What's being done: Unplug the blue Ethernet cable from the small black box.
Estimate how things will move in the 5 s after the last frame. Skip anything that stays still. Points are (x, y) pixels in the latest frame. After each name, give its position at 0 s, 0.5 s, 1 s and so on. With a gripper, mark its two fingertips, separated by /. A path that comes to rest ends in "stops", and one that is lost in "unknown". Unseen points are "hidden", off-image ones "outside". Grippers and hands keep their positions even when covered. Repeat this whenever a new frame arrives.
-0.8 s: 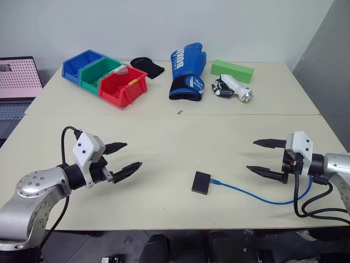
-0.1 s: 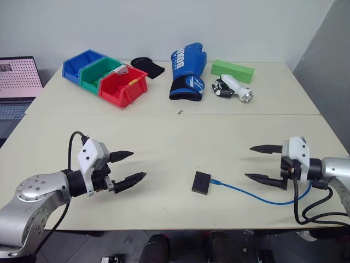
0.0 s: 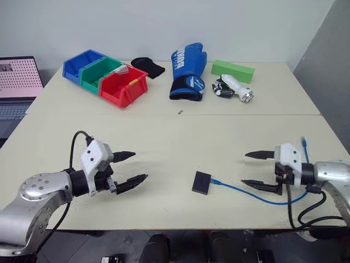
small black box: (201, 182) (201, 182) (201, 182) (195, 173) (182, 168) (173, 164) (169, 159) (169, 161) (169, 165) stops
blue Ethernet cable: (276, 185) (276, 185) (276, 185) (268, 175) (255, 165) (247, 161) (244, 158) (244, 160) stops
left gripper: (136, 153)/(148, 175) (155, 170)/(159, 198) (156, 170)/(160, 197) (162, 167)/(166, 188) (171, 160)/(176, 174) (176, 159)/(179, 167) (174, 159)/(176, 164) (174, 160)/(176, 166) (175, 163)/(176, 171) stops
right gripper: (245, 155)/(241, 180) (223, 170)/(219, 194) (216, 175)/(214, 187) (206, 166)/(206, 171) (193, 156)/(194, 162) (184, 151)/(185, 157) (186, 149)/(189, 159) (192, 149)/(193, 166) (187, 149)/(184, 165) (182, 152)/(179, 165) (180, 156)/(179, 163)

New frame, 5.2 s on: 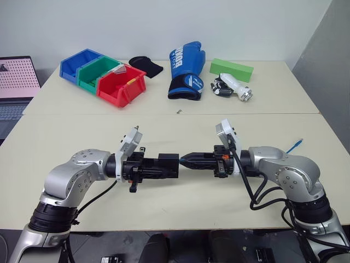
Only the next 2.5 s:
small black box: (168, 166) (154, 156) (137, 146) (114, 134) (111, 138) (118, 142)
blue Ethernet cable: (244, 162) (253, 157) (262, 154) (267, 155) stops
left gripper: (174, 163)/(175, 173) (160, 155)/(162, 162) (141, 144)/(145, 150) (114, 130)/(119, 134) (101, 137)/(111, 143) (90, 147)/(107, 155)
right gripper: (180, 158)/(179, 162) (202, 145)/(202, 148) (205, 129)/(202, 136) (193, 126)/(187, 142) (197, 134)/(191, 151) (214, 138)/(208, 154)

